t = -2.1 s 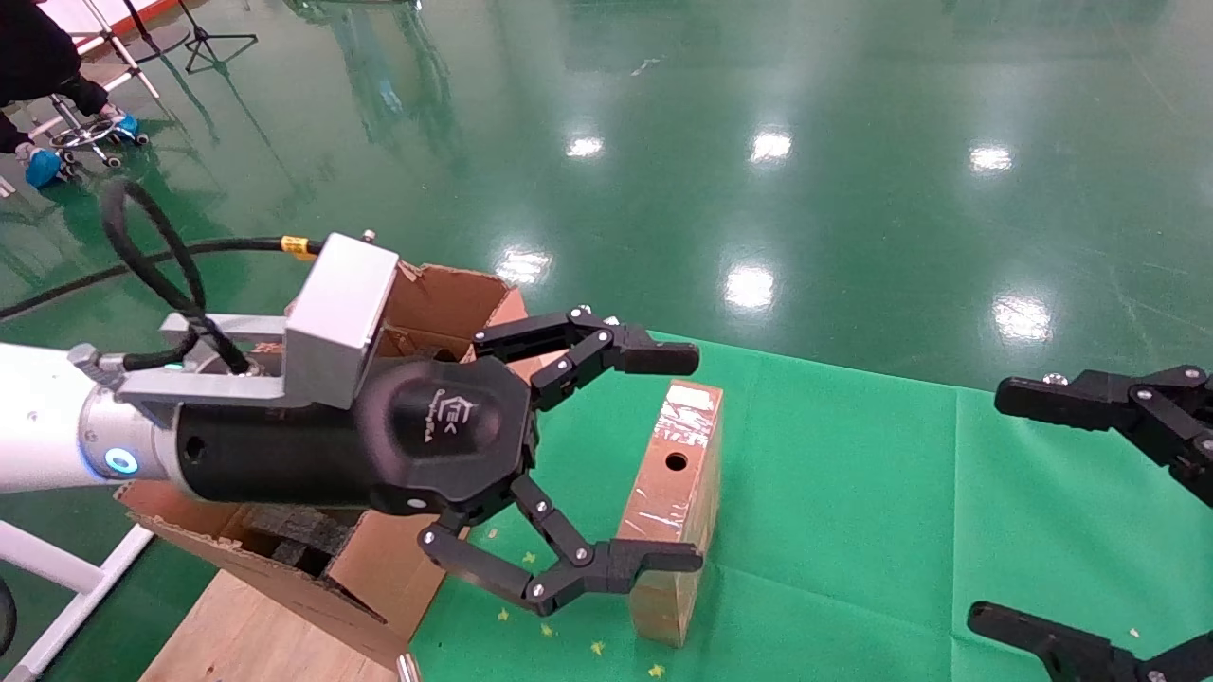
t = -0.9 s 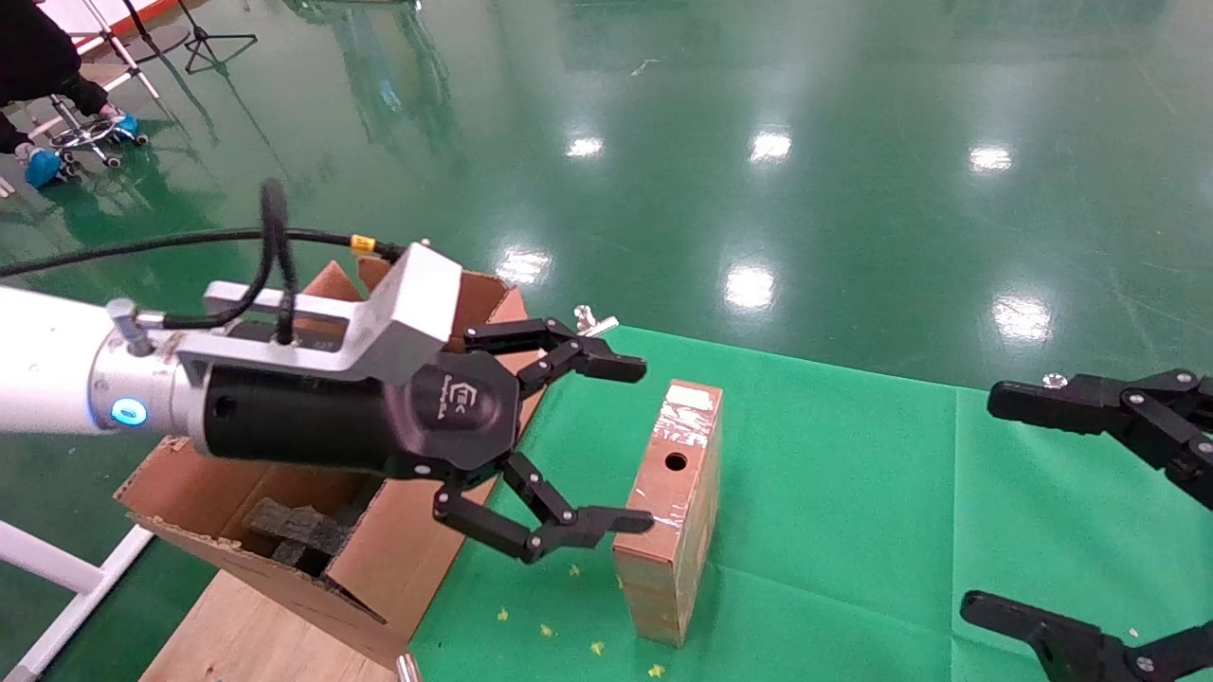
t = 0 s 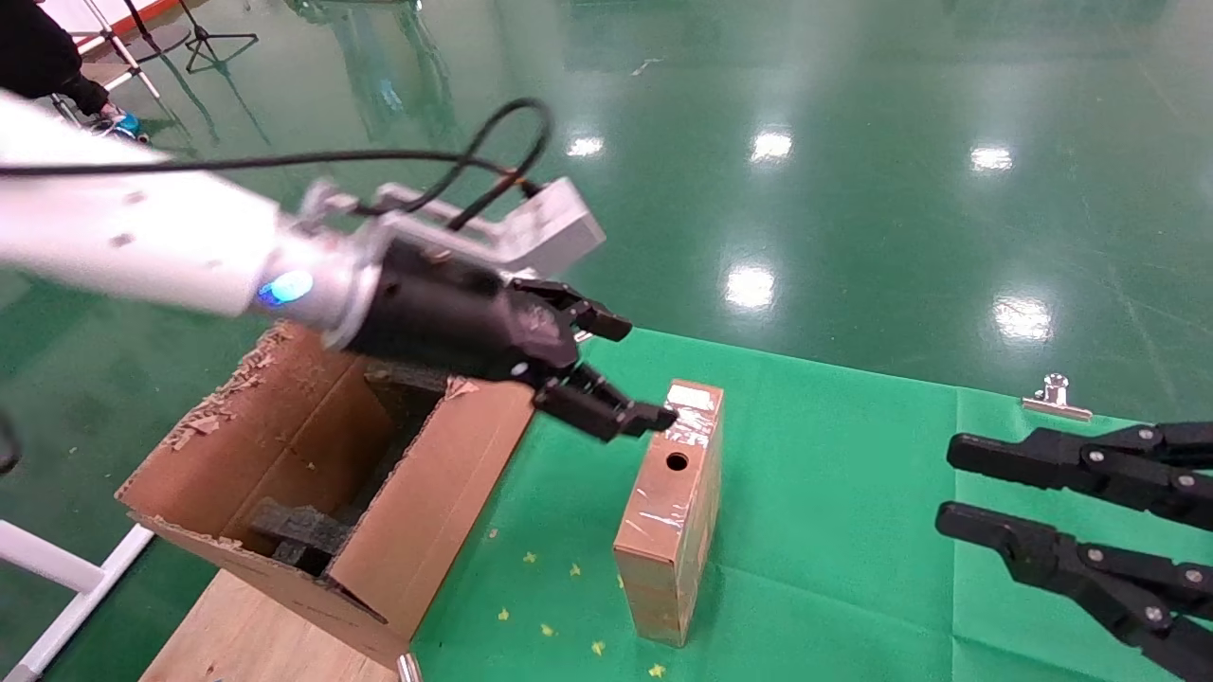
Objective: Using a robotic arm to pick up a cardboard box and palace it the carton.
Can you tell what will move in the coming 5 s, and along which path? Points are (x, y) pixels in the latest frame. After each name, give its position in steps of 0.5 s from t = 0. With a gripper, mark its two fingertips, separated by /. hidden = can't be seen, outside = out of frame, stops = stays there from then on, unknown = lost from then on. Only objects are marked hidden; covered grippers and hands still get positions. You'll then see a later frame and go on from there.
small brown cardboard box: (671, 513) (671, 513) (671, 513) (671, 513) (671, 513) (665, 515) (638, 474) (523, 291) (303, 281) (275, 388) (278, 429)
robot's left gripper: (687, 450)/(657, 371) (745, 465)/(689, 404) (752, 507)/(693, 446) (748, 517)/(693, 455) (749, 517)/(694, 455) (744, 513)/(700, 463) (708, 443)/(686, 417) (543, 221)/(528, 204) (332, 262)/(316, 246) (298, 352)/(283, 339) (284, 401)/(270, 390)
robot's right gripper: outside (1203, 680)/(1205, 660) (1203, 676)/(1204, 663) (1203, 676)/(1205, 663) outside/(1206, 656) outside outside outside stops

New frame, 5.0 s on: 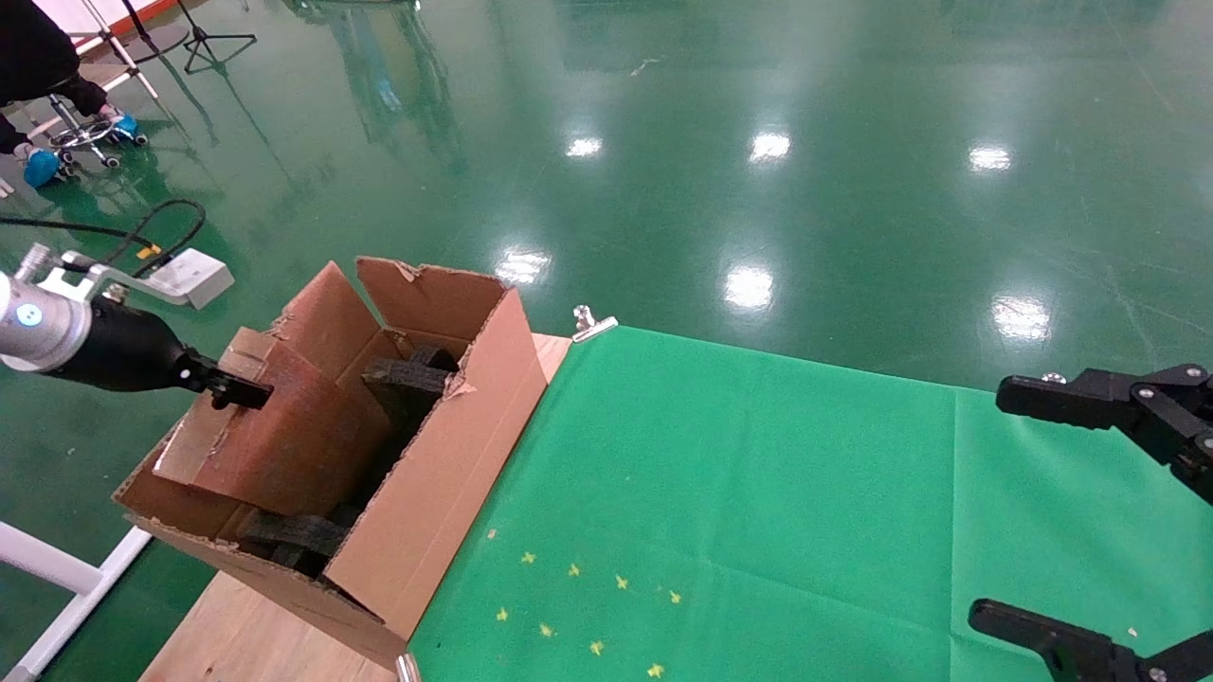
small brown cardboard box: (279, 432) (277, 435) (318, 455) (350, 475) (364, 485) (364, 485) (364, 485) (364, 485) (364, 485) (364, 485) hidden
robot's left gripper: (284, 402)/(270, 391) (280, 400)/(267, 390) (283, 400)/(263, 385) (339, 366)/(304, 339) (393, 296)/(351, 260) (411, 305)/(370, 266) (502, 322)/(469, 273) (596, 369)/(573, 297) (666, 465)/(656, 349) (695, 616)/(703, 431) (695, 629)/(705, 437)

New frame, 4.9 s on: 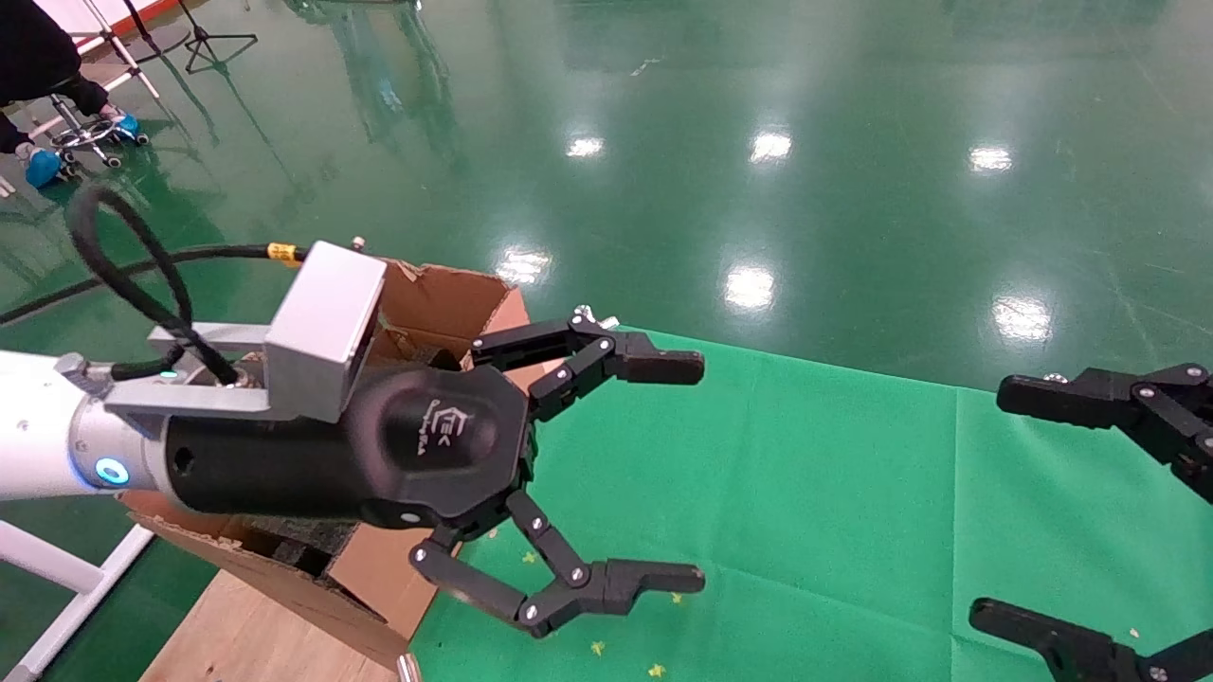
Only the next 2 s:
robot's left gripper: (696, 637)/(706, 441) (694, 615)/(702, 430) stops

